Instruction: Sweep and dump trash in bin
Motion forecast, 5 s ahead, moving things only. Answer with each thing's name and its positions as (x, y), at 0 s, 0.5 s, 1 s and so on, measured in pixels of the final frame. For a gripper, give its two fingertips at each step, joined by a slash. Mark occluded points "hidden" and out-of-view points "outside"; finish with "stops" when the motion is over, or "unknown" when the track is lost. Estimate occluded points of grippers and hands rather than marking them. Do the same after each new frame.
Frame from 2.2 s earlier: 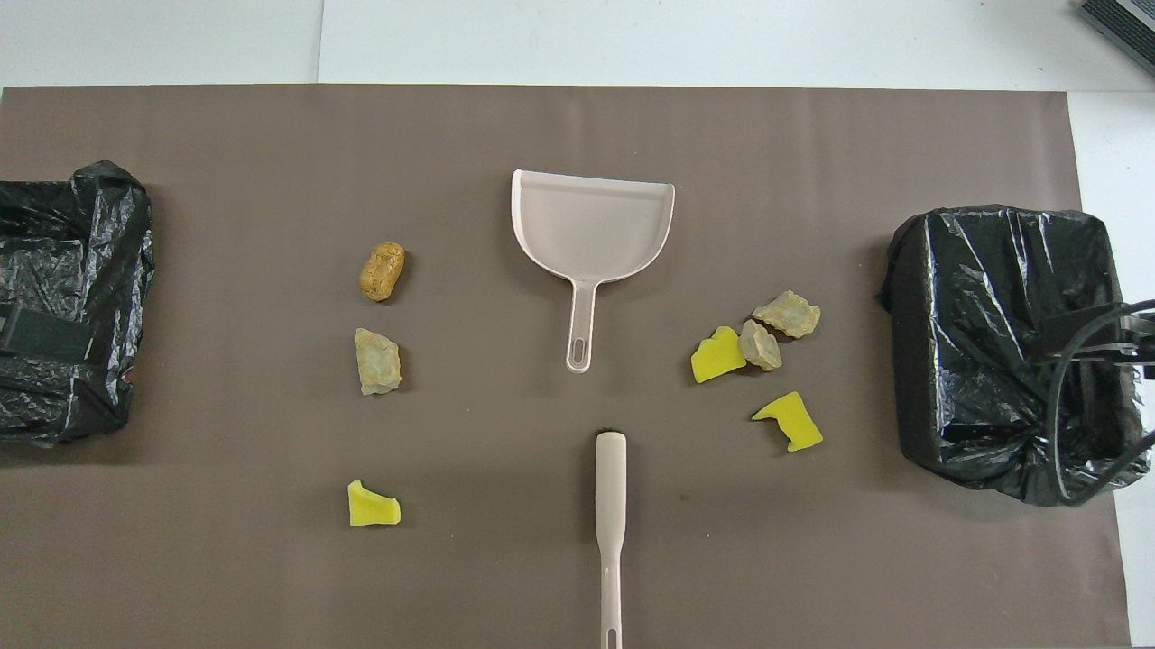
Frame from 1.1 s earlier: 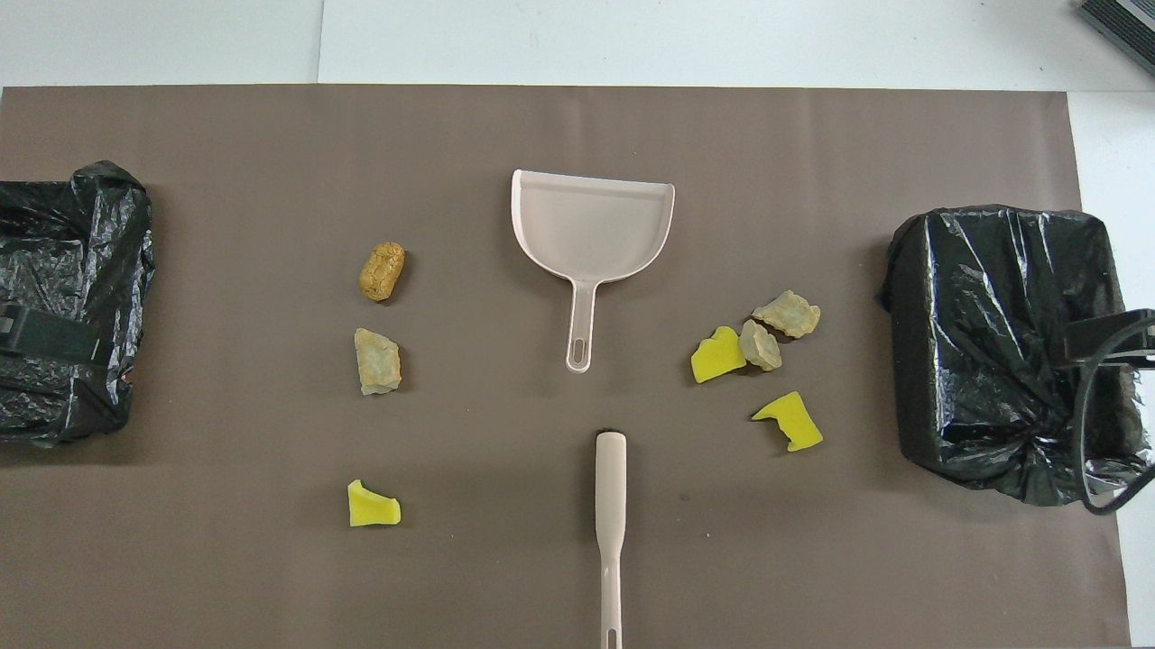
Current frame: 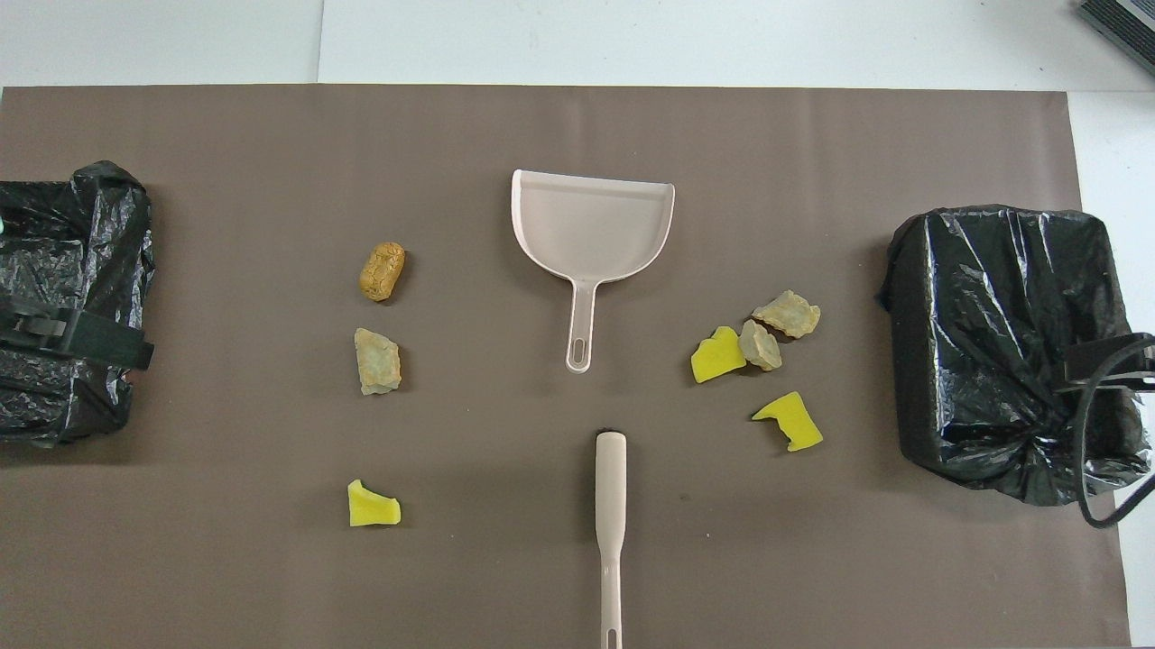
beige hand brush: (610, 539) (610, 539) (610, 539) (610, 539) (610, 539) (610, 539) (610, 539) (591, 541) (509, 543) (438, 583) (420, 589)
robot's left gripper: (138, 355)/(32, 339) (232, 378)/(134, 353) (418, 442)/(329, 418) (536, 521)/(453, 500) (618, 595)/(543, 580) (641, 591)/(571, 576) (637, 592)/(577, 579) (605, 590)/(586, 586) (520, 580)/(500, 580) (449, 637)/(428, 643) (448, 629)/(433, 645)
robot's right gripper: outside/(1061, 377) outside/(1062, 371) outside/(1062, 366) outside/(1062, 366) outside/(1062, 367) outside/(1062, 367) outside/(1062, 367) outside/(1062, 367) (1139, 371)/(1034, 363) (994, 327)/(894, 314) (806, 297)/(726, 279)

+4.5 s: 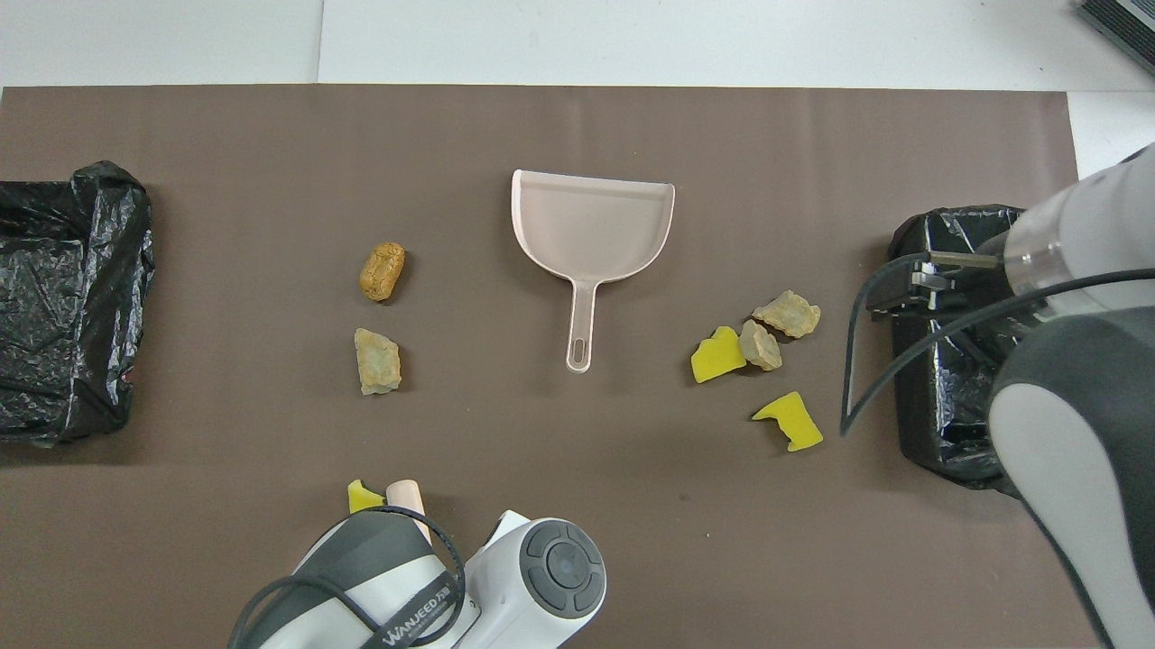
beige dustpan: (590, 247) (590, 247) (590, 247) (590, 247) (598, 249) (611, 252) (612, 237) (630, 263) (616, 351) (598, 397) (586, 407)
beige hand brush: (433, 586) (419, 590) (407, 556) (400, 482) (379, 430) (346, 405) (319, 400) (284, 363) (280, 320) (300, 292) (347, 313)
orange-brown nugget: (381, 270) (381, 270) (381, 270) (381, 270) (382, 265) (384, 255) (384, 254) (384, 254) (384, 254) (384, 254) (422, 277)
large tan chunk: (377, 362) (377, 362) (377, 362) hidden hidden (379, 308) (379, 308) (379, 308) (379, 308) (379, 308) (401, 333)
yellow sponge piece: (372, 507) (372, 507) hidden hidden hidden (370, 364) (368, 368) (368, 368) (368, 368) (368, 368) (371, 382)
robot's left gripper: (449, 637)/(428, 644) (449, 627)/(433, 644) (459, 572)/(449, 590) (449, 499)/(439, 516) (432, 429)/(419, 445) (380, 440)/(362, 452) (340, 441)/(319, 448) (288, 409)/(267, 411) (283, 355)/(264, 354) (300, 328)/(282, 324) (322, 332)/(305, 325)
robot's right gripper: (979, 322)/(880, 309) (793, 298)/(714, 279) (671, 329)/(605, 307) (637, 338)/(572, 318) (626, 350)/(560, 336) (605, 349)/(579, 343) (623, 328)/(600, 327) (706, 351)/(683, 362) (732, 416)/(718, 437) (716, 454)/(704, 478) (701, 442)/(691, 464)

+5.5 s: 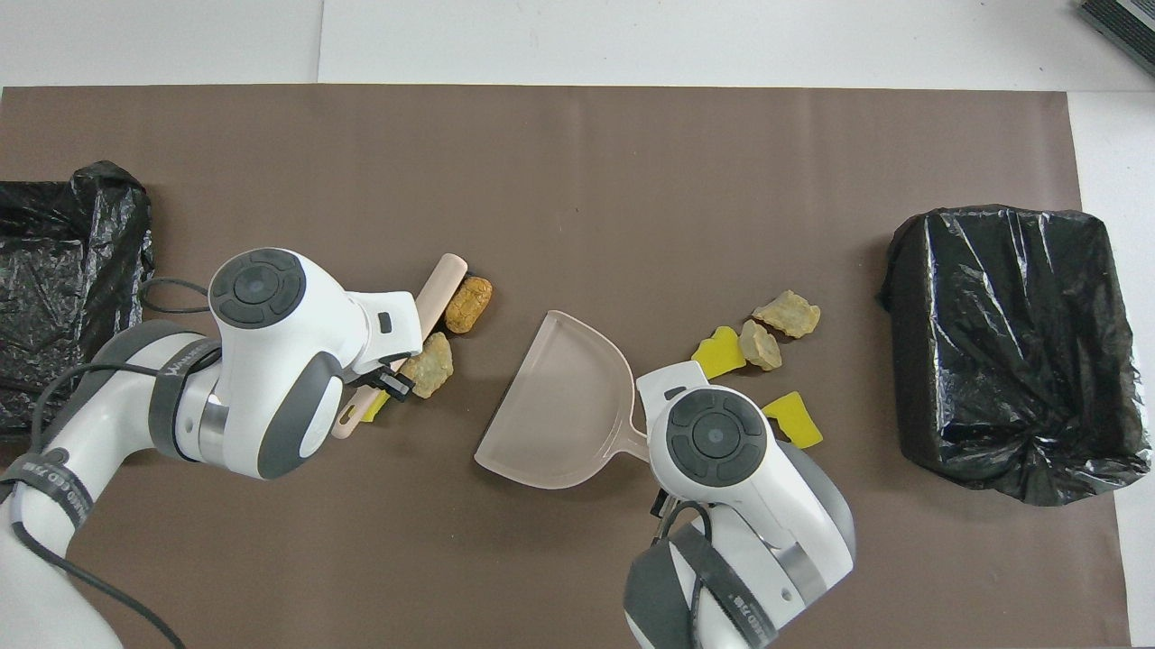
beige dustpan: (576, 411) (576, 411) (576, 411) (579, 411) (582, 411) (586, 411) (588, 411) (588, 410) (612, 396) (694, 359) (846, 318)
beige hand brush: (399, 344) (481, 423) (414, 452) (299, 482) (378, 483) (461, 486) (523, 503) (528, 532) (503, 558) (522, 581) (551, 589)
orange-brown nugget: (467, 305) (600, 407) (571, 411) (572, 411) (575, 411) (581, 410) (598, 408) (612, 409) (636, 394) (717, 357) (868, 319)
large tan chunk: (428, 364) hidden (476, 429) (484, 434) (485, 432) (506, 435) (573, 450) (587, 452) (606, 440) (684, 405) (833, 369)
yellow sponge piece: (375, 400) hidden hidden (374, 397) (424, 395) (485, 396) (555, 406) (567, 408) (583, 392) (659, 355) (804, 316)
robot's left gripper: (387, 378)/(372, 369) (472, 461)/(457, 450) (419, 493)/(399, 488) (309, 517)/(286, 521) (359, 510)/(339, 516) (479, 521)/(460, 523) (540, 537)/(521, 536) (545, 570)/(525, 569) (508, 595)/(487, 598) (541, 635)/(520, 638) (566, 642)/(546, 643)
robot's right gripper: (688, 454)/(677, 477) (689, 454)/(678, 477) (689, 454)/(678, 477) (698, 441)/(690, 465) (698, 441)/(690, 465) (705, 443)/(697, 466) (706, 443)/(698, 466) (706, 443)/(698, 466) (727, 430)/(717, 454) (805, 396)/(796, 422) (1005, 357)/(994, 384)

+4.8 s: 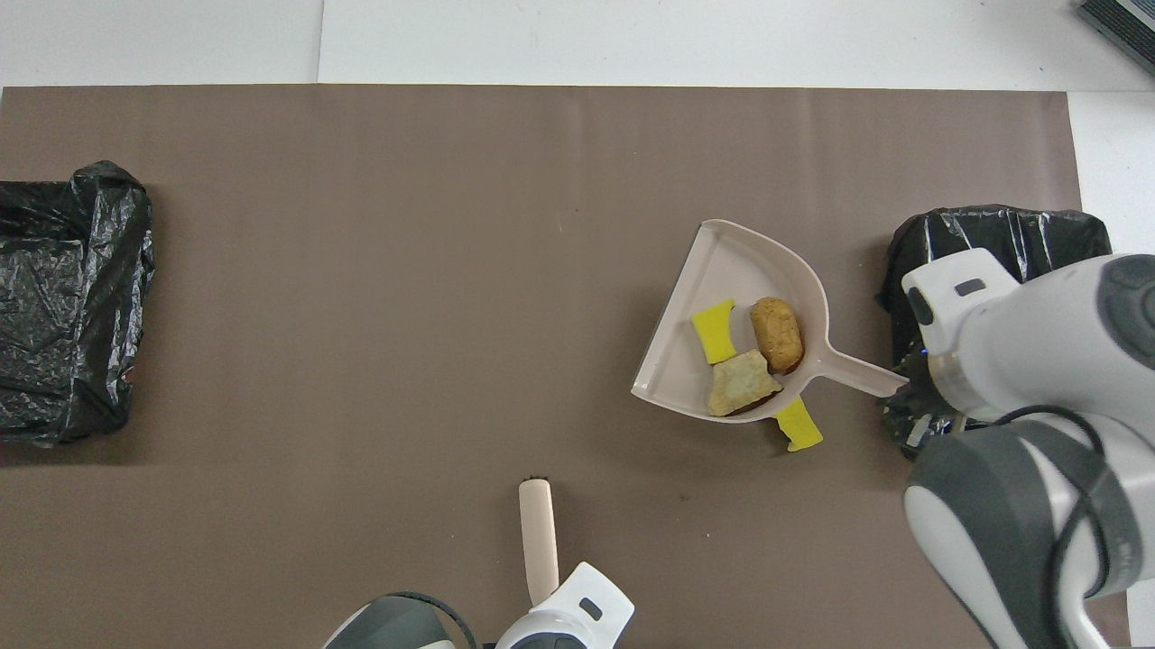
beige dustpan: (754, 335) (940, 311) (1082, 318) (1125, 335) (1135, 329) (1131, 317) (1095, 288) (879, 231) (659, 241) (541, 273) (546, 272)
orange-brown nugget: (776, 334) (963, 312) (1103, 316) (1125, 329) (1046, 316) (971, 299) stops
large tan chunk: (742, 382) (927, 364) (1071, 373) (1106, 392) (1062, 397) (998, 398) (998, 398) hidden (998, 398) stops
yellow sponge piece: (715, 332) (896, 310) (1034, 320) (1066, 342) (1022, 363) (969, 377) stops
robot's left gripper: (559, 643)/(539, 645) (569, 645)/(549, 647) (573, 640)/(543, 642) (589, 599)/(519, 603) (541, 501)/(462, 504) (387, 394)/(299, 392) (225, 363)/(121, 358) (165, 334)/(55, 329) (159, 336)/(49, 329) (162, 344)/(53, 331) (149, 346)/(39, 335)
robot's right gripper: (898, 375)/(888, 401) (1109, 357)/(1099, 384) outside outside outside outside outside (987, 320)/(961, 339) (674, 341)/(647, 341) (541, 370)/(516, 368) (551, 366)/(528, 364)

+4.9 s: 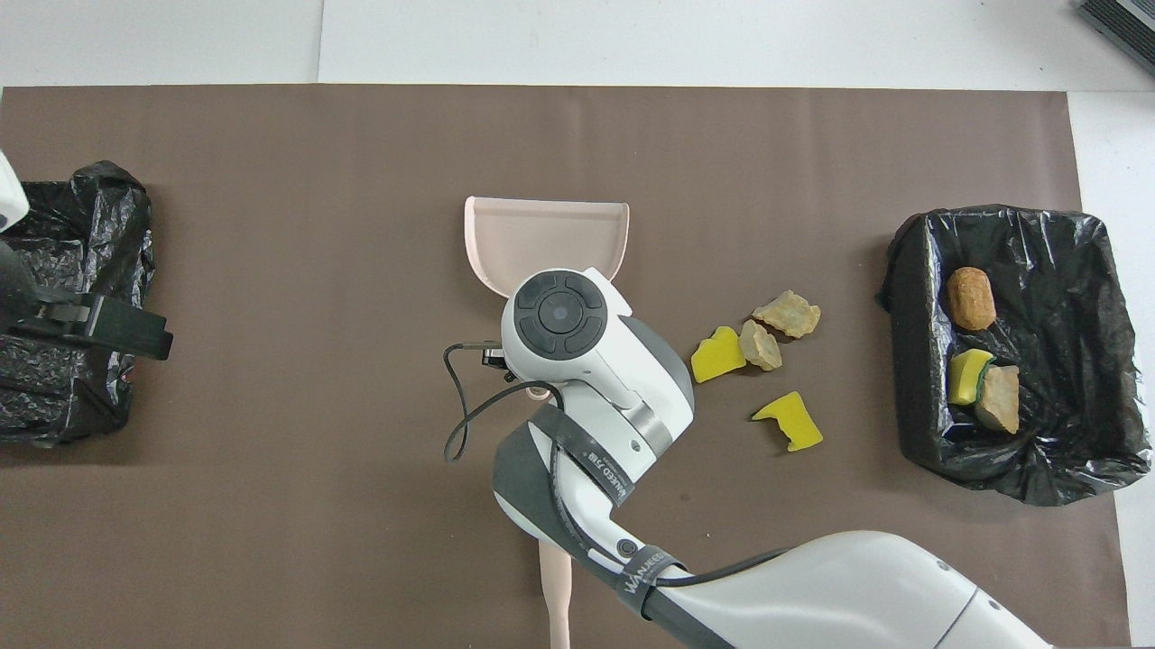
beige dustpan: (545, 272) (550, 272) (550, 272) (550, 272) (550, 272) (550, 272) (550, 272) (550, 268) (525, 264) (511, 292) (521, 345)
beige hand brush: (556, 584) (556, 584) (556, 584) (556, 584) (556, 584) (556, 584) (565, 581) (620, 553) (725, 475) (802, 391) (775, 376)
robot's left gripper: (157, 345)/(47, 333) (141, 346)/(31, 336) (151, 350)/(42, 339) (232, 295)/(130, 277) (416, 283)/(333, 263) (558, 324)/(488, 312) (577, 324)/(513, 319) (564, 324)/(529, 322) (527, 316)/(505, 310) (457, 340)/(440, 323) (459, 375)/(452, 353)
robot's right gripper: (551, 365)/(527, 364) (581, 362)/(528, 358) (662, 408)/(582, 408) (634, 571)/(555, 574) (612, 643)/(539, 646) outside outside (598, 647)/(578, 645) (739, 572)/(716, 569) (850, 441)/(828, 444) (811, 430)/(792, 435)

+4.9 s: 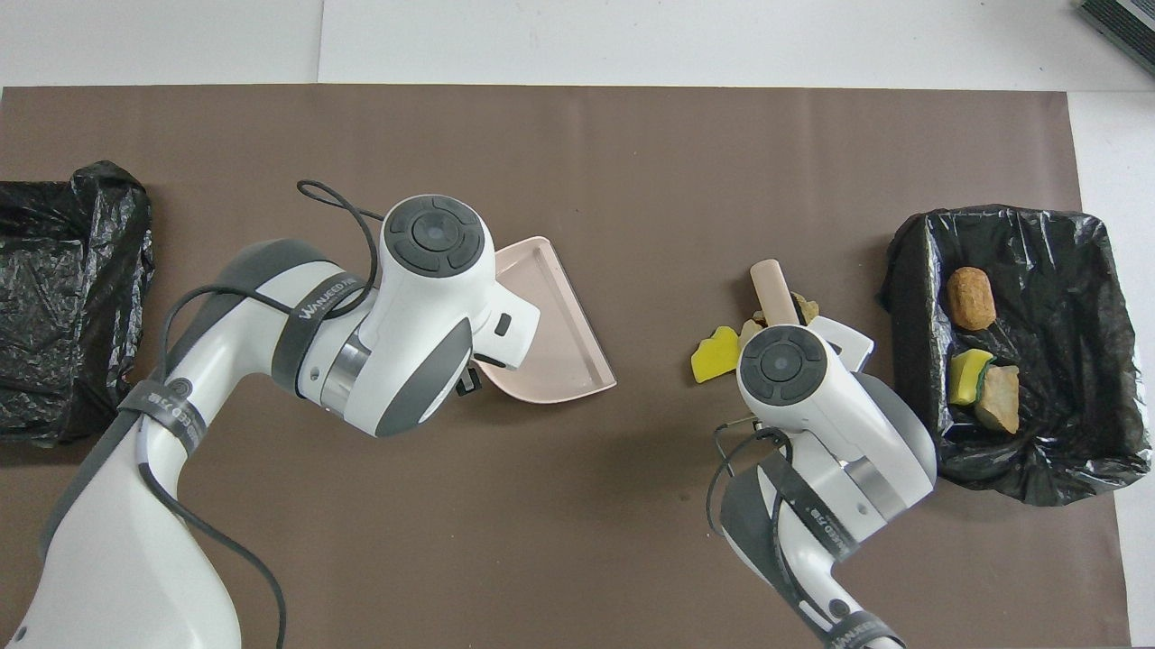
beige dustpan: (518, 335) (534, 384) (532, 390) stops
beige hand brush: (794, 368) (699, 407) (739, 404) (789, 391) (825, 364) (720, 393) (643, 420) (719, 437) (848, 472) (828, 489) (723, 496)
yellow sponge piece: (716, 355) (629, 382) (607, 389) (592, 395) (592, 395) (577, 409) hidden hidden hidden hidden hidden
small tan chunk: (756, 346) (670, 377) (653, 380) (641, 382) (641, 382) (628, 396) (588, 428) (571, 434) stops
jagged tan chunk: (789, 314) (751, 333) (761, 327) (769, 323) (754, 327) (673, 349) (578, 377) (556, 384) stops
hooked yellow sponge piece: hidden hidden hidden hidden (790, 420) hidden hidden (790, 420) (790, 420) (773, 416) (683, 412)
robot's left gripper: (454, 365)/(446, 344) (471, 407)/(467, 384) (463, 419)/(459, 396) stops
robot's right gripper: (826, 422)/(806, 427) (726, 468)/(708, 472) (720, 474)/(701, 478) (840, 471)/(817, 474) (868, 414)/(848, 419) (758, 450)/(740, 455) (645, 504)/(627, 509) (752, 513)/(730, 515) (884, 561)/(860, 562) (874, 560)/(852, 560) (740, 568)/(720, 567)

